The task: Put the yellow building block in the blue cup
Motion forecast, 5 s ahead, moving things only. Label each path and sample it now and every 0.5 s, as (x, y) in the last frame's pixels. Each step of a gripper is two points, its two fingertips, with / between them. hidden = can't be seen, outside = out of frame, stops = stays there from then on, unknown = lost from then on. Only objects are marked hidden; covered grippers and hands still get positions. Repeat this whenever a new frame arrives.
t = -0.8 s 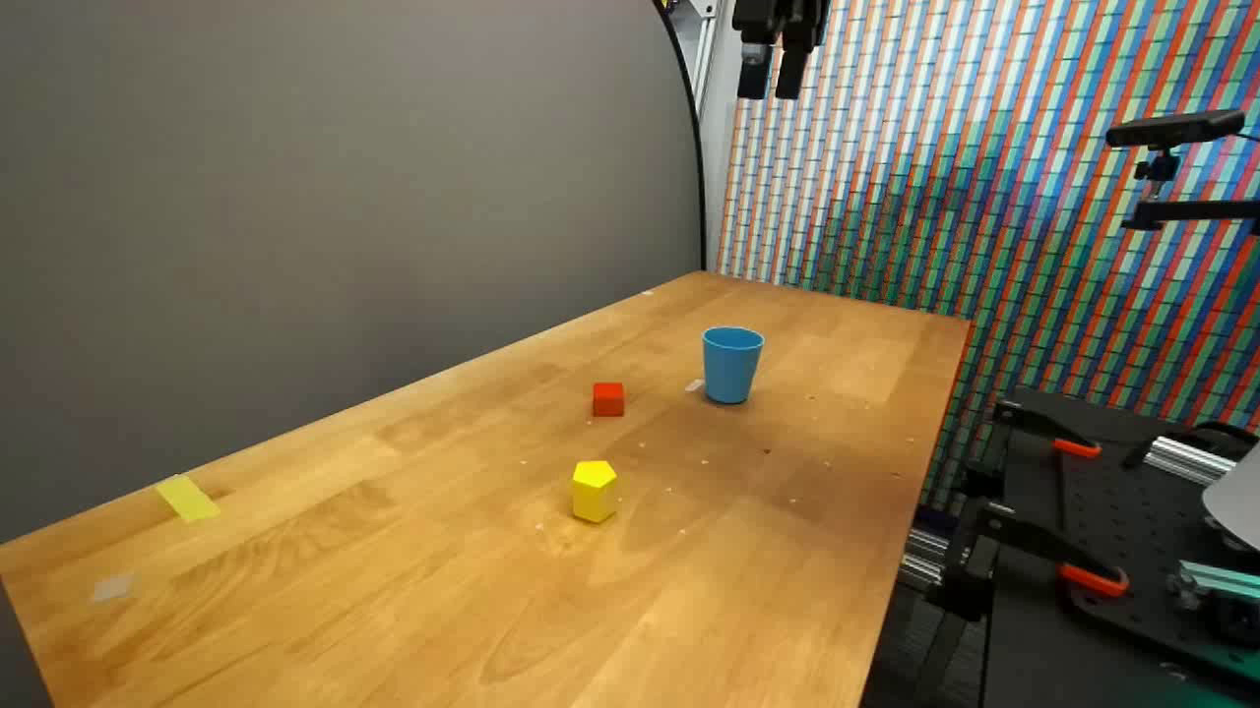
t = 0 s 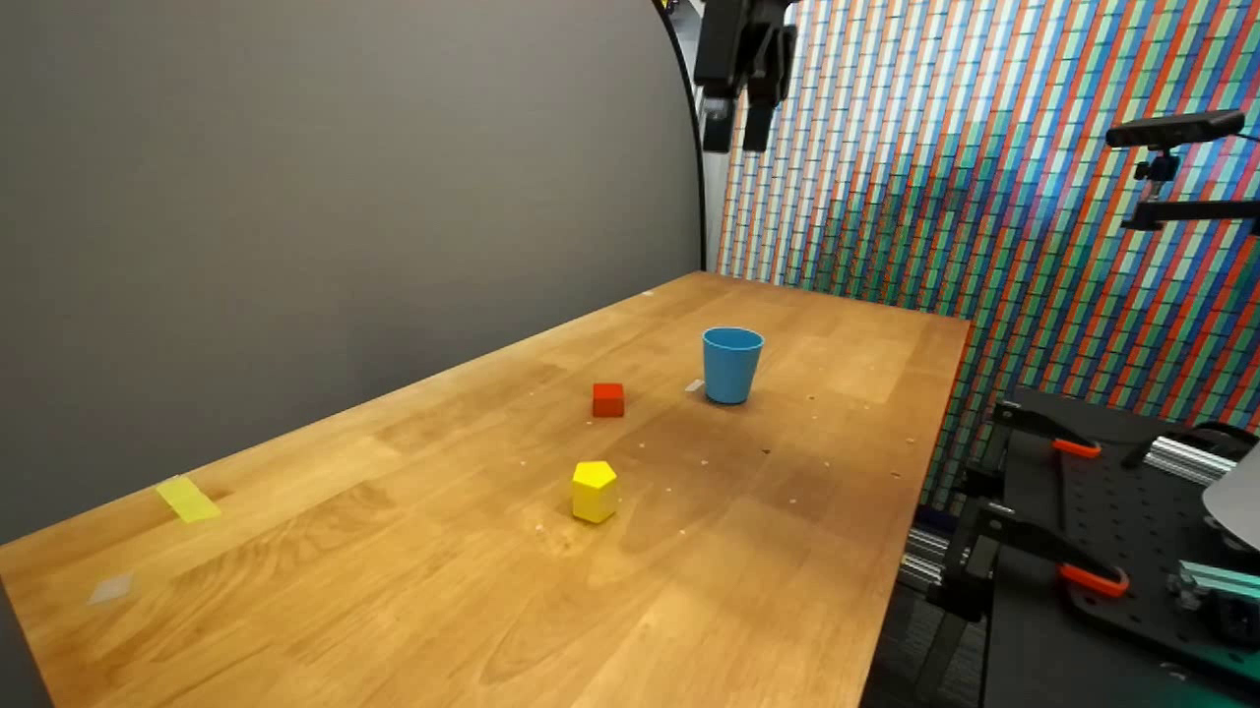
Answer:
yellow building block: (595, 492) (595, 492) (595, 492) (595, 492) (595, 492) (592, 493) (593, 496) (601, 450) (614, 301) (659, 301) (704, 301)
gripper: (752, 151)/(717, 154) (646, 330)/(602, 350) (598, 417)/(555, 462) (596, 454)/(549, 505) (612, 462)/(560, 513) (611, 477)/(561, 525) (600, 494)/(570, 521) (606, 455)/(576, 477) (623, 308)/(590, 318) (689, 267)/(658, 272) (732, 290)/(701, 294)

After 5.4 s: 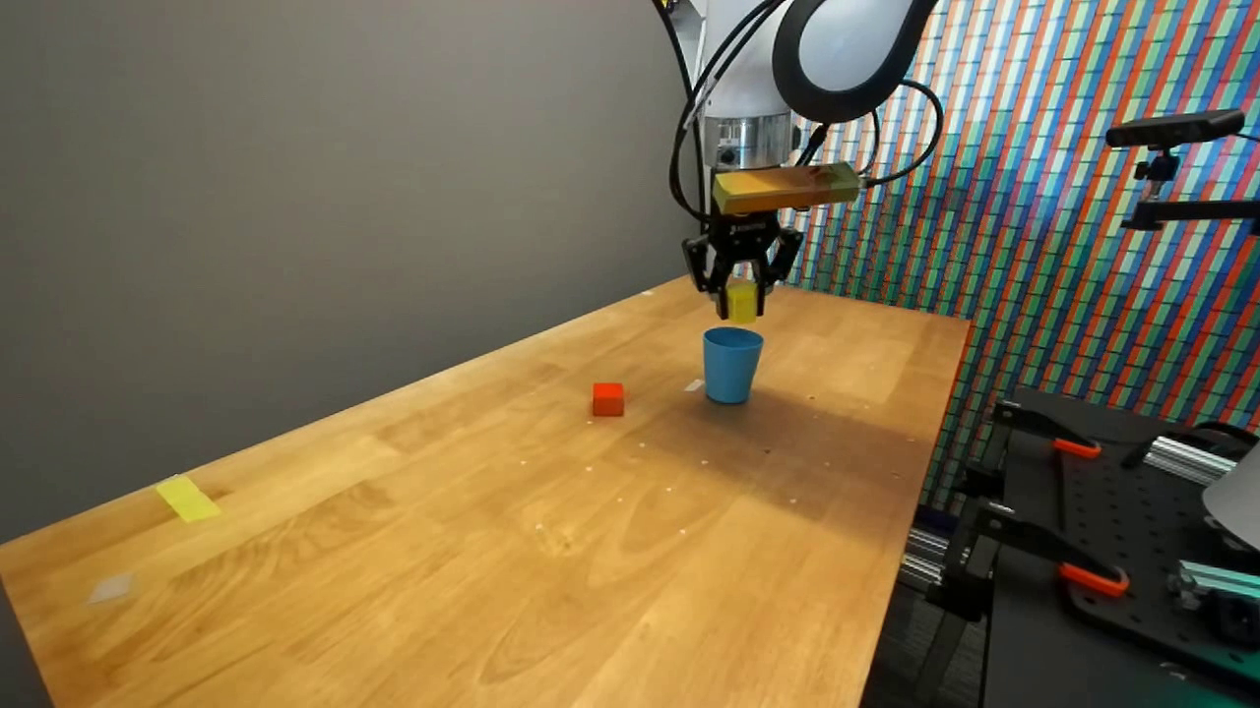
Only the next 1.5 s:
gripper: (754, 313)/(723, 318) (760, 309)/(703, 316) (738, 279)/(677, 293) (724, 243)/(680, 262)

